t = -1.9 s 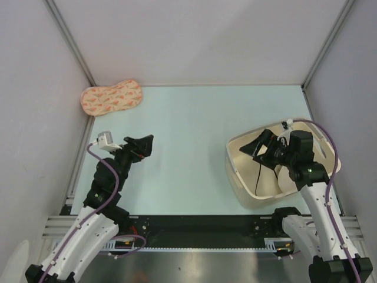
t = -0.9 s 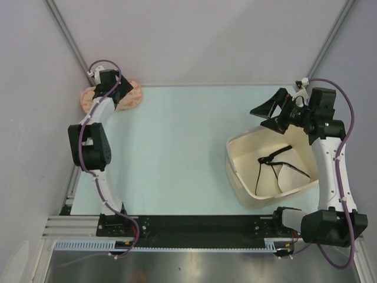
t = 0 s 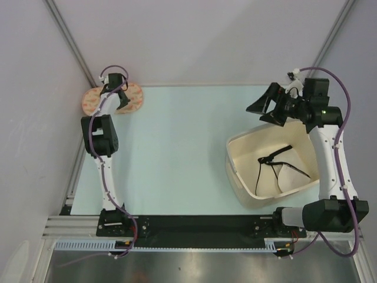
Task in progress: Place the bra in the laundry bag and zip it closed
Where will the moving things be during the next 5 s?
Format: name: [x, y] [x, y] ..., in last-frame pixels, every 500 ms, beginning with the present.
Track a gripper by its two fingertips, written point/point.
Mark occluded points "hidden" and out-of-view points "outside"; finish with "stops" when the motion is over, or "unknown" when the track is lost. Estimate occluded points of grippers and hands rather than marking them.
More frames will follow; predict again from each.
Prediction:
pink patterned laundry bag: [112, 100] [112, 100] [112, 100] [112, 100] [112, 100] [113, 100] [147, 115] [155, 139] [151, 153] [148, 155] [168, 166]
robot's left gripper: [124, 106]/[124, 106] [139, 105]/[156, 101] [137, 100]/[152, 96] [135, 97]/[144, 94] [133, 101]/[140, 99] [136, 103]/[136, 103] [161, 114]/[161, 114] [146, 150]/[146, 150] [133, 174]/[133, 174] [128, 186]/[128, 178] [106, 174]/[115, 159]
robot's right gripper: [248, 109]/[260, 117] [235, 123]/[249, 127] [245, 118]/[260, 124] [244, 112]/[257, 119] [245, 115]/[258, 123] [237, 120]/[251, 127] [223, 132]/[238, 137] [187, 135]/[196, 136] [163, 157]/[171, 156] [166, 158]/[172, 157] [192, 162]/[200, 160]

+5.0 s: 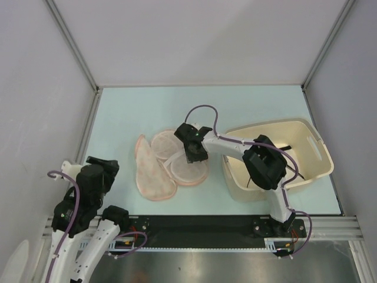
pink patterned laundry bag: [168, 166] [163, 171] [161, 172] stops
white bra with black straps: [281, 170] [279, 170] [279, 170] [279, 170] [278, 168] [276, 151] [293, 129] [229, 109] [185, 140] [190, 174] [186, 177]
robot's left gripper: [107, 176]/[115, 161] [146, 151]/[157, 143] [153, 164]/[166, 156] [147, 158]/[159, 156] [148, 151]/[162, 151] [160, 165]/[172, 163] [151, 179]/[163, 174] [149, 130]/[161, 127] [124, 141]/[139, 134] [134, 150]/[150, 142] [156, 153]/[172, 147]
robot's right gripper: [192, 162]/[200, 160] [186, 120]/[205, 118] [257, 141]/[277, 150] [261, 153]/[278, 162] [266, 155]/[269, 157] [287, 125]/[287, 125] [299, 83]/[299, 83] [217, 79]/[217, 79] [179, 108]/[180, 108] [171, 155]/[185, 152] [190, 166]/[205, 160]

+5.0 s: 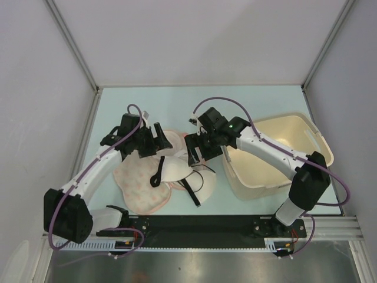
white bra with black straps: [186, 177] [186, 177] [185, 177] [183, 174] [185, 170] [188, 169] [190, 164] [192, 148] [188, 136] [182, 137] [186, 142]
robot's left gripper: [156, 152]/[171, 146] [159, 164]/[172, 159] [163, 165]/[169, 163] [162, 156]/[162, 156] [168, 143]/[168, 143] [171, 145]/[171, 145] [163, 137]/[170, 148] [113, 121]/[130, 125] [140, 144]/[153, 143] [158, 177]/[165, 163] [160, 172]/[172, 162]
robot's right gripper: [190, 164]/[205, 159] [196, 178]/[209, 171] [197, 182]/[210, 175] [199, 183]/[211, 175] [179, 159]/[192, 149] [177, 154]/[185, 148] [180, 152]/[180, 152] [182, 125]/[182, 125] [185, 115]/[185, 115] [179, 121]/[179, 121] [185, 125]/[185, 125]

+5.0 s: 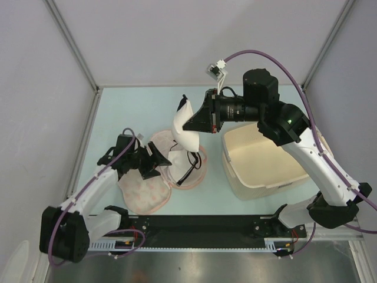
white bra with black straps: [186, 142] [189, 140] [190, 140] [184, 133] [179, 133] [178, 135] [186, 142] [189, 148] [188, 153] [186, 157] [185, 157]
robot's left gripper: [160, 173]/[170, 164] [165, 156]/[175, 153] [173, 153]/[173, 153] [156, 136]/[156, 136] [148, 137]/[148, 137] [145, 141]/[145, 141] [161, 156]/[161, 156] [170, 174]/[170, 174] [156, 175]/[165, 159] [179, 138]/[196, 143] [180, 135]/[193, 137]
robot's right gripper: [183, 126]/[183, 126] [191, 121]/[191, 121] [193, 121]/[193, 121] [196, 118]/[196, 118] [192, 117]/[192, 117] [188, 114]/[188, 114] [196, 114]/[196, 114] [193, 119]/[193, 119] [191, 123]/[191, 123] [189, 125]/[189, 125] [190, 128]/[190, 128]

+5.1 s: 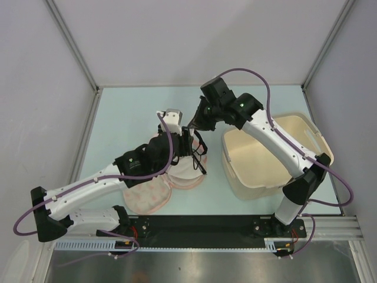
white bra with black straps: [185, 157] [181, 155] [175, 154] [170, 155] [170, 158] [172, 162] [174, 161] [176, 157] stops
robot's left gripper: [180, 135]/[192, 137] [180, 135]/[180, 135] [150, 142]/[150, 142] [135, 149]/[135, 149] [133, 159]/[133, 159] [138, 163]/[138, 163] [150, 156]/[150, 156] [157, 144]/[157, 144] [160, 145]/[160, 145] [156, 150]/[156, 150] [152, 149]/[152, 149]
robot's right gripper: [189, 127]/[189, 127] [183, 127]/[186, 129] [187, 123]/[198, 125] [180, 145]/[182, 144] [173, 159]/[174, 158] [163, 174]/[164, 174] [176, 155]/[184, 154] [190, 154]/[202, 151] [194, 159]/[204, 157] [196, 160]/[201, 159] [195, 162]/[201, 161]

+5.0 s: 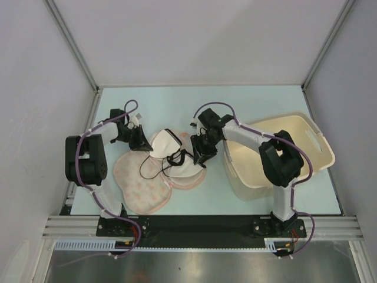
robot's left gripper: [152, 150]/[152, 150] [151, 154]/[151, 154] [151, 152]/[151, 152] [138, 142]/[152, 140] [156, 183]/[168, 175] [166, 175]/[171, 171] [166, 172]/[166, 172] [162, 172]/[162, 172] [153, 176]/[162, 171] [113, 175]/[125, 160] [109, 191]/[116, 175]
robot's right gripper: [195, 163]/[201, 162] [198, 171]/[204, 169] [192, 173]/[198, 172] [191, 171]/[202, 170] [193, 165]/[205, 164] [196, 168]/[205, 168] [198, 170]/[204, 169] [198, 172]/[202, 171] [199, 172]/[203, 171] [197, 166]/[201, 165] [197, 167]/[201, 166]

